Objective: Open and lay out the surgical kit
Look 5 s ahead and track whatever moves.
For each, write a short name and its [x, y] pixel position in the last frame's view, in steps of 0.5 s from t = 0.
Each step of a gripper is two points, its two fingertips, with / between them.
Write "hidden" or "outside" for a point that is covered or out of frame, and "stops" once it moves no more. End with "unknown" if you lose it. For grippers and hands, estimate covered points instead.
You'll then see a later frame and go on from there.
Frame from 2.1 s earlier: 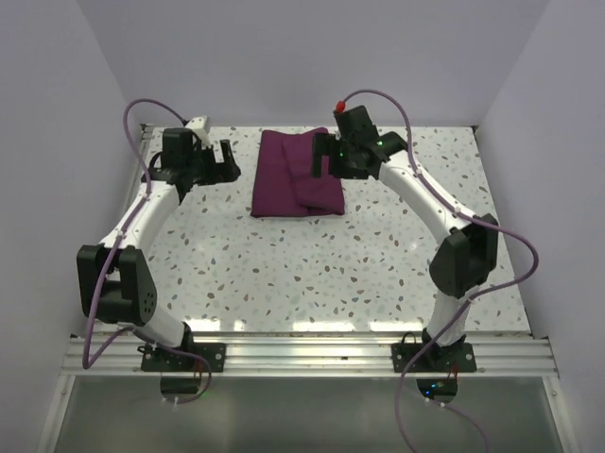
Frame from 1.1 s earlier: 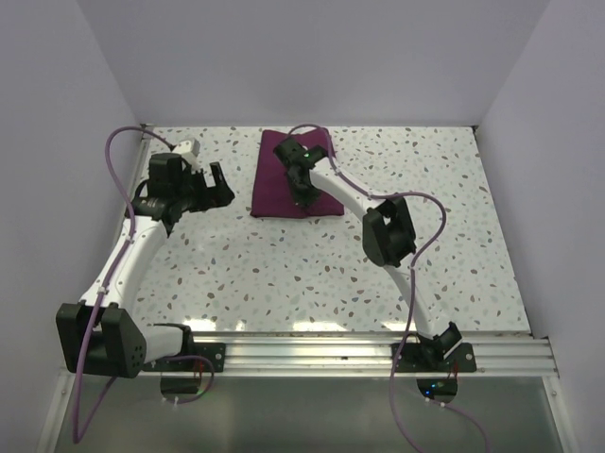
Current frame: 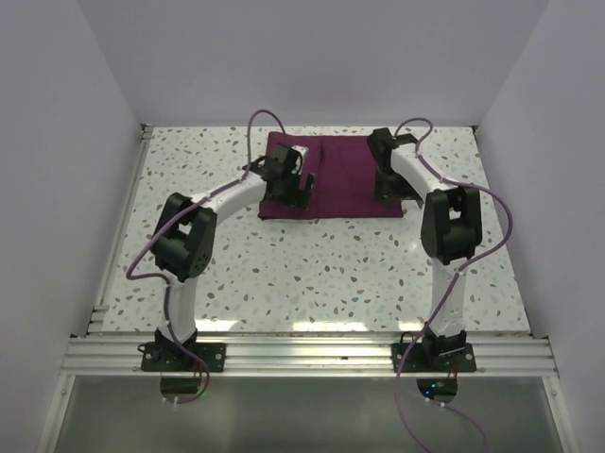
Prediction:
purple cloth wrap: [332, 177] [332, 177] [326, 177] [306, 176] [302, 177] [302, 177] [302, 177] [302, 177] [303, 177] [301, 177] [293, 179]
robot's left gripper: [278, 199]/[305, 205] [297, 198]/[321, 208] [305, 199]/[305, 199] [223, 171]/[232, 170] [192, 223]/[223, 216] [189, 237]/[219, 227] [188, 243]/[219, 233] [187, 245]/[218, 235] [187, 246]/[218, 236] [186, 241]/[217, 232] [186, 241]/[217, 233]
robot's right gripper: [391, 206]/[421, 206] [396, 199]/[428, 202] [395, 194]/[427, 197] [371, 162]/[401, 168] [376, 136]/[399, 148] [380, 134]/[395, 145] [380, 141]/[392, 149] [385, 147]/[386, 147] [391, 147]/[392, 148] [384, 144]/[384, 144] [332, 193]/[332, 193]

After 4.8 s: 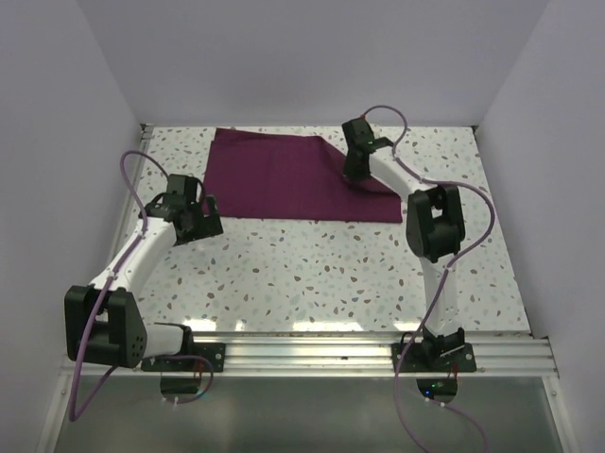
robot's right gripper: [353, 177]/[353, 177] [326, 179]/[345, 182] [314, 193]/[334, 195] [298, 205]/[315, 203] [310, 200]/[320, 199] [313, 207]/[317, 207] [317, 204]/[317, 204] [343, 178]/[343, 178] [382, 129]/[410, 135] [313, 183]/[339, 183] [323, 202]/[341, 202]

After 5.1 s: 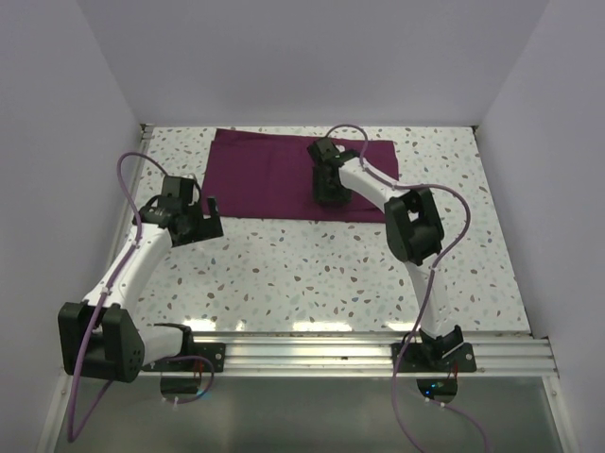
purple cloth wrap: [302, 177] [302, 177] [302, 177] [301, 188] [297, 225] [295, 241] stops
robot's left gripper: [187, 241]/[219, 234] [187, 242]/[219, 235] [186, 240]/[218, 233] [184, 205]/[216, 196] [191, 173]/[222, 165] [214, 184]/[238, 179] [223, 207]/[243, 201] [220, 204]/[240, 199] [217, 208]/[237, 203] [215, 211]/[236, 206] [212, 213]/[234, 208]
robot's right gripper: [322, 203]/[340, 203] [330, 207]/[332, 207] [333, 198]/[333, 198] [347, 253]/[347, 253] [381, 326]/[416, 319] [316, 240]/[350, 235] [320, 196]/[343, 195] [331, 198]/[341, 198] [336, 196]/[343, 196] [334, 192]/[340, 192] [338, 192]/[338, 192]

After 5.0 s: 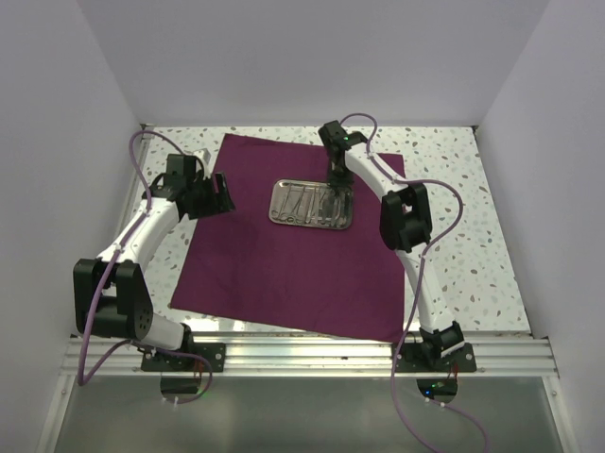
steel tweezers: [335, 208] [342, 231] [357, 295] [357, 303] stops
ring-handled steel forceps: [297, 208] [297, 208] [297, 208] [297, 208] [297, 208] [297, 208] [293, 211] [286, 216] [295, 254] [297, 260] [297, 260]
robot's left gripper: [212, 212]/[234, 208] [218, 198]/[240, 194] [241, 198]/[263, 195] [275, 186]/[292, 187] [296, 190]/[306, 191] [299, 196]/[305, 197] [301, 195]/[301, 195] [298, 196]/[298, 196] [293, 249]/[293, 249] [296, 248]/[310, 247] [297, 253]/[309, 253]
robot's right gripper: [338, 192]/[338, 192] [346, 198]/[346, 198] [355, 270]/[355, 270] [347, 262]/[375, 265] [363, 255]/[392, 257] [371, 254]/[399, 256] [373, 253]/[401, 255] [370, 244]/[398, 247] [367, 231]/[394, 232] [363, 219]/[390, 220] [371, 213]/[398, 214]

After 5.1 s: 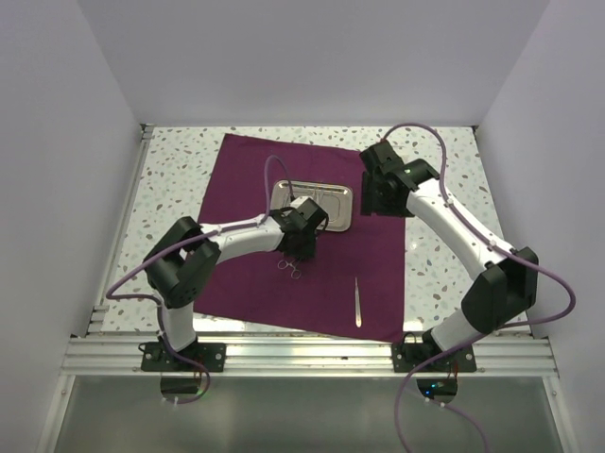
ring-handled steel forceps: [297, 260] [299, 264] [301, 268] stops
steel tweezers: [321, 207] [321, 207] [321, 207] [321, 207] [321, 207] [322, 207] [324, 205] [331, 210] [362, 287] [365, 304] [365, 305]
robot's left gripper: [298, 254]/[309, 254] [302, 270]/[313, 270] [309, 239]/[326, 238] [265, 218]/[282, 215] [247, 218]/[264, 215] [239, 219]/[256, 216] [234, 219]/[251, 216] [236, 215]/[253, 212] [257, 198]/[283, 197] [294, 195]/[310, 196] [310, 189]/[318, 189]
robot's right gripper: [372, 213]/[399, 214] [375, 211]/[403, 213] [353, 191]/[378, 193] [329, 185]/[338, 186] [329, 184]/[337, 185] [330, 191]/[334, 192] [332, 192]/[332, 192] [335, 183]/[335, 183] [363, 265]/[363, 265] [357, 270]/[387, 272] [363, 260]/[395, 261]

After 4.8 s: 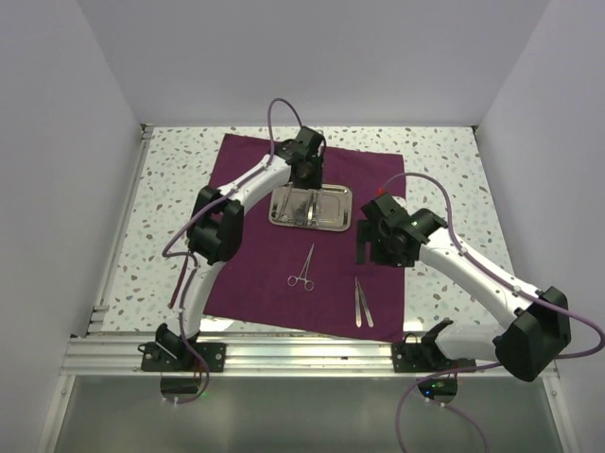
steel tweezers: [310, 207] [310, 207] [310, 207] [309, 205] [282, 228] [255, 281] [249, 295] stops
slim steel scalpel handle: [318, 205] [318, 205] [318, 205] [318, 205] [318, 205] [318, 205] [318, 205] [318, 205] [320, 208] [327, 208] [325, 223]
robot's left gripper: [309, 188]/[319, 188] [310, 189]/[314, 189] [309, 191]/[315, 191] [314, 191]/[314, 191] [293, 190]/[293, 190] [239, 272]/[258, 272] [233, 262]/[260, 261] [235, 258]/[261, 258] [232, 258]/[258, 258] [232, 253]/[259, 253] [234, 227]/[261, 227]
robot's right gripper: [361, 262]/[392, 264] [366, 261]/[397, 261] [367, 260]/[399, 261] [368, 258]/[399, 258] [348, 237]/[378, 237] [310, 186]/[331, 187] [319, 208]/[332, 209] [312, 214]/[325, 214] [317, 209]/[321, 209] [328, 210]/[328, 210] [325, 223]/[325, 223]

